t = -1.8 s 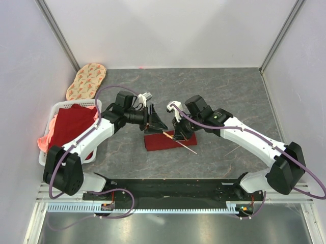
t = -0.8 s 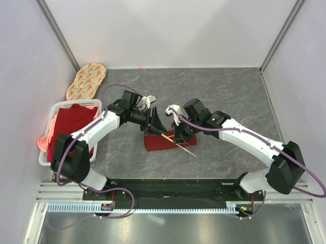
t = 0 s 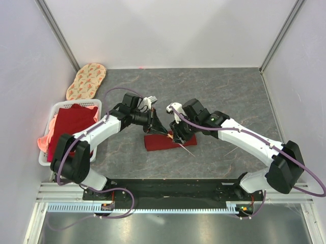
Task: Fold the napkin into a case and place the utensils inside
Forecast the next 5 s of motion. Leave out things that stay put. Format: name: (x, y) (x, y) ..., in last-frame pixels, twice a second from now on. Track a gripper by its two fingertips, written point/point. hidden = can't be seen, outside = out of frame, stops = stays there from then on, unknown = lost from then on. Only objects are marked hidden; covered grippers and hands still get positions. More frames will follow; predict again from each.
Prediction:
wood-handled metal chopstick: (178, 144) (176, 129) (171, 123) (173, 128) (174, 131) (173, 133) (173, 133) (174, 134) (182, 133) (187, 134) (188, 135)
robot's left gripper: (167, 133)/(167, 133) (164, 128)/(164, 128) (158, 126)/(158, 126) (157, 120)/(157, 120) (159, 129)/(159, 129) (158, 130)/(158, 130) (158, 130)/(158, 130) (159, 129)/(159, 129) (150, 129)/(154, 124) (149, 135)/(149, 135) (148, 141)/(148, 141)
robot's right gripper: (174, 141)/(177, 137) (175, 124)/(187, 129) (180, 124)/(186, 133) (177, 125)/(188, 121) (180, 128)/(181, 125) (176, 133)/(177, 130) (175, 134)/(176, 132) (176, 136)/(176, 136) (185, 133)/(185, 133) (195, 134)/(195, 134) (193, 138)/(193, 138)

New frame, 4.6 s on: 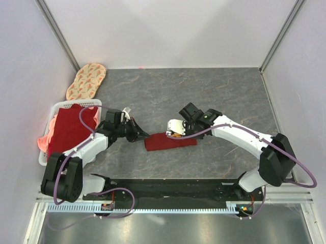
wood-handled metal chopstick: (187, 134) (188, 135) (189, 136) (190, 137) (185, 137) (180, 138) (174, 139) (171, 140) stops
robot's left gripper: (149, 136)/(149, 136) (148, 142)/(148, 142) (148, 143)/(148, 143) (147, 144)/(147, 144) (148, 144)/(148, 144) (149, 144)/(149, 144) (149, 144)/(149, 144) (149, 144)/(149, 144) (149, 144)/(149, 144) (149, 139)/(152, 137) (169, 147)/(172, 148)
robot's right gripper: (195, 135)/(195, 135) (193, 138)/(193, 138) (193, 138)/(193, 138) (193, 137)/(193, 137) (191, 139)/(191, 139) (184, 139)/(184, 139) (177, 139)/(177, 139) (173, 140)/(173, 140) (176, 140)/(176, 136) (192, 135)/(201, 120) (229, 129)/(245, 137)

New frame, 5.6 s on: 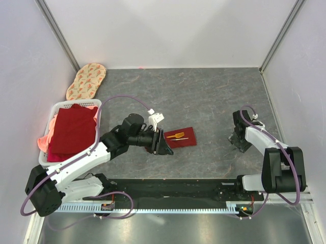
wood-handled metal chopstick: (238, 147) (236, 144) (224, 125) (197, 127) (193, 136) (193, 141) (187, 143) (180, 142) stops
robot's left gripper: (170, 151)/(173, 153) (170, 150)/(174, 151) (162, 138)/(166, 137) (151, 142)/(152, 141) (148, 141)/(148, 141) (147, 145)/(147, 145) stops
robot's right gripper: (233, 143)/(241, 150) (236, 144)/(236, 144) (223, 121)/(223, 121) (202, 128)/(202, 128) (193, 138)/(193, 138) (191, 141)/(191, 141) (186, 143)/(186, 143) (181, 142)/(181, 142) (175, 140)/(175, 140) (180, 144)/(180, 140) (184, 143)/(184, 141)

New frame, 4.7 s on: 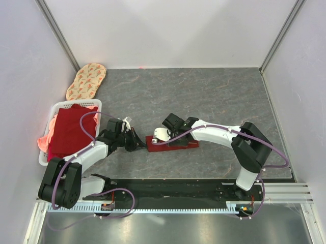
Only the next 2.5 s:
wood-handled metal chopstick: (180, 143) (178, 143) (175, 142) (171, 143) stops
robot's left gripper: (147, 146)/(147, 146) (147, 146)/(147, 146) (147, 146)/(147, 146) (147, 146)/(147, 146) (147, 142)/(150, 141) (168, 149)/(172, 150)
robot's right gripper: (181, 143)/(181, 139) (184, 142)/(184, 142) (179, 141)/(179, 141) (176, 142)/(176, 142) (177, 147)/(179, 130) (196, 135)/(212, 130)

